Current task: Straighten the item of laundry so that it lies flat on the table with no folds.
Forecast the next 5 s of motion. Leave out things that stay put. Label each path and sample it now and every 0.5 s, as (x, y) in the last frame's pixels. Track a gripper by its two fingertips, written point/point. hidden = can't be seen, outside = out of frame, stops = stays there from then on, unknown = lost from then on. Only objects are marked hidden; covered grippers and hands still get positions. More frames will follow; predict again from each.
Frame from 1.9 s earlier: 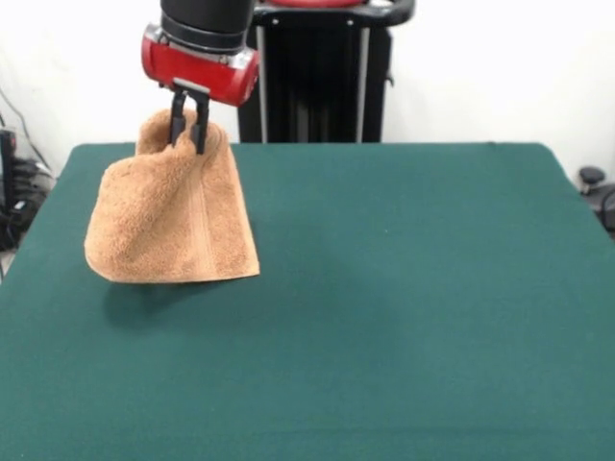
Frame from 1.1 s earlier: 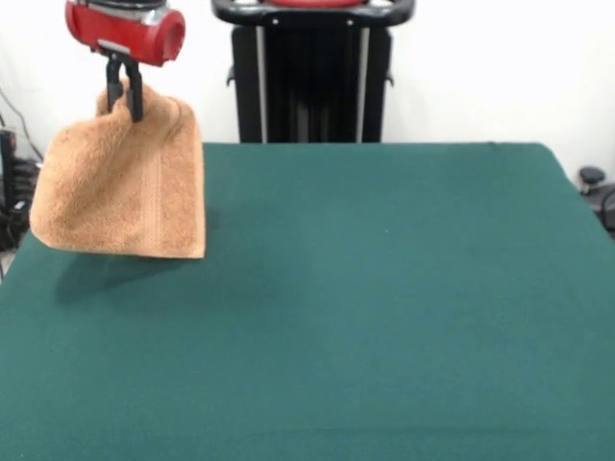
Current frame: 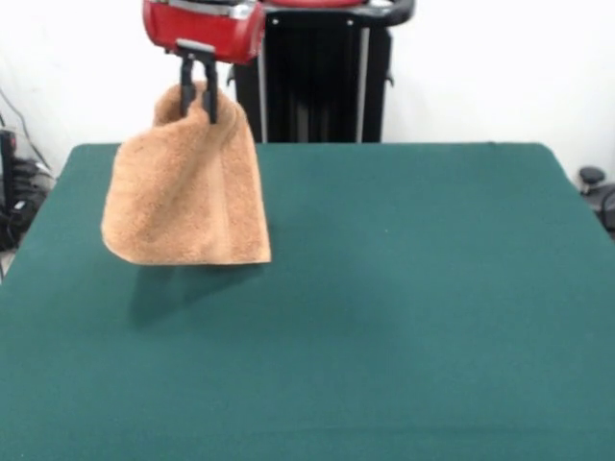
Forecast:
orange towel: (188, 188) (261, 218) (346, 237) (402, 240) (410, 244) (349, 278) (333, 279) (336, 279) (392, 282) (423, 265) (433, 219)
gripper: (204, 124)/(202, 123) (284, 152)/(281, 152) (374, 174)/(372, 174) (442, 185)/(440, 185) (453, 202)/(451, 202) (323, 259)/(321, 259) (286, 268)/(284, 268) (291, 268)/(290, 268) (346, 266)/(344, 265) (383, 241)/(381, 241) (410, 186)/(408, 185)

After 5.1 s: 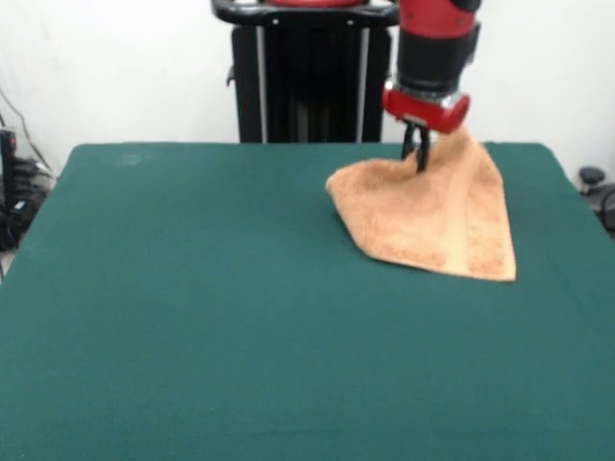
orange towel: (435, 209) (430, 182) (412, 181) (378, 202) (346, 210) (342, 225) (331, 251) (320, 276) (318, 285) (326, 264) (330, 243)
gripper: (416, 167)/(414, 167) (419, 137)/(418, 137) (407, 121)/(405, 120) (357, 168)/(356, 167) (311, 195)/(310, 195) (318, 206)/(317, 205) (304, 234)/(302, 233) (291, 259)/(290, 258) (294, 270)/(292, 270) (319, 223)/(317, 222) (332, 182)/(330, 181)

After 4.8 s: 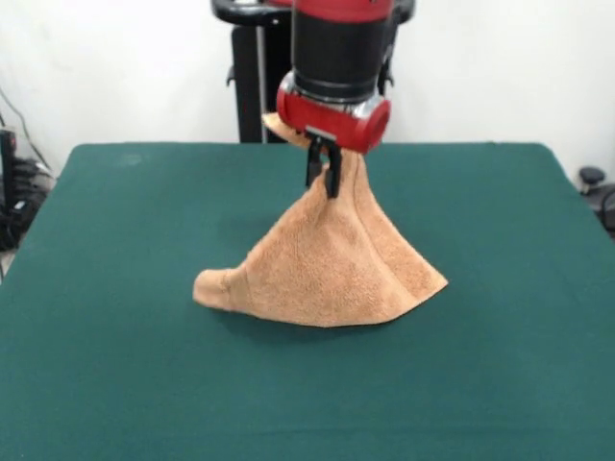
orange towel: (326, 253) (337, 228) (350, 226) (322, 244) (312, 244) (313, 239) (351, 237) (386, 233) (397, 232) (402, 240) (411, 241)
gripper: (325, 197)/(323, 196) (352, 164)/(350, 163) (372, 161)/(370, 160) (295, 207)/(293, 206) (268, 221)/(267, 221) (279, 220)/(278, 219) (335, 209)/(334, 208) (399, 183)/(398, 183) (407, 184)/(405, 184) (419, 212)/(418, 211) (425, 241)/(424, 240)

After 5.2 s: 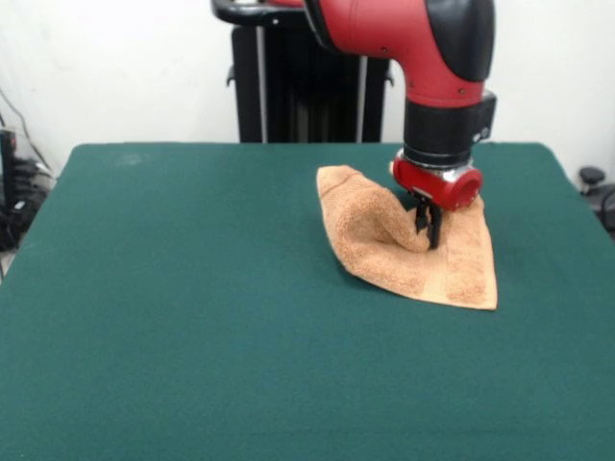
orange towel: (415, 240) (414, 240) (414, 240) (410, 238) (402, 231) (392, 221) (376, 209) (367, 205) (361, 198) (355, 196) (347, 194)
gripper: (428, 246)/(426, 245) (428, 245)/(426, 244) (428, 244)/(426, 243) (427, 240)/(425, 239) (419, 230)/(418, 230) (411, 221)/(409, 221) (396, 209)/(394, 208) (371, 181)/(370, 181) (362, 161)/(360, 161) (350, 159)/(348, 158) (341, 157)/(339, 156)

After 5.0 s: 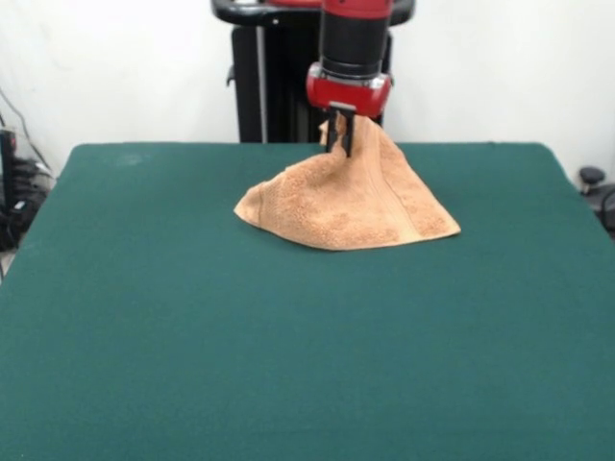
gripper: (341, 157)/(339, 156) (337, 155)/(335, 154) (346, 156)/(328, 152) (372, 153)/(345, 148) (394, 135)/(365, 129) (396, 129)/(367, 123) (387, 162)/(360, 156) (388, 179)/(361, 172) (388, 180)/(361, 173) (387, 179)/(361, 171) (378, 162)/(351, 153)

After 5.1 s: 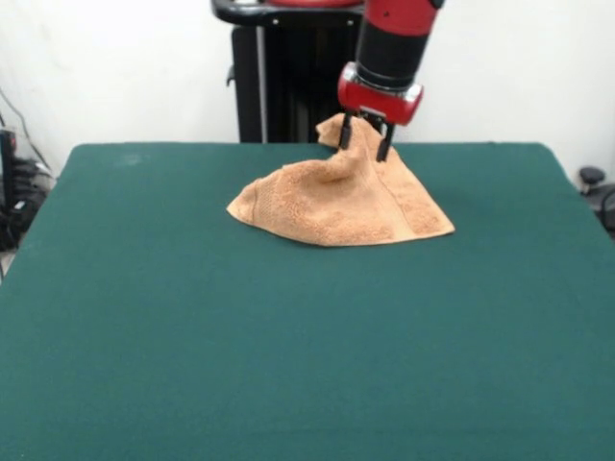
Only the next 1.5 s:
gripper: (377, 160)/(350, 151) (377, 164)/(349, 154) (410, 184)/(381, 174) (420, 212)/(391, 203)

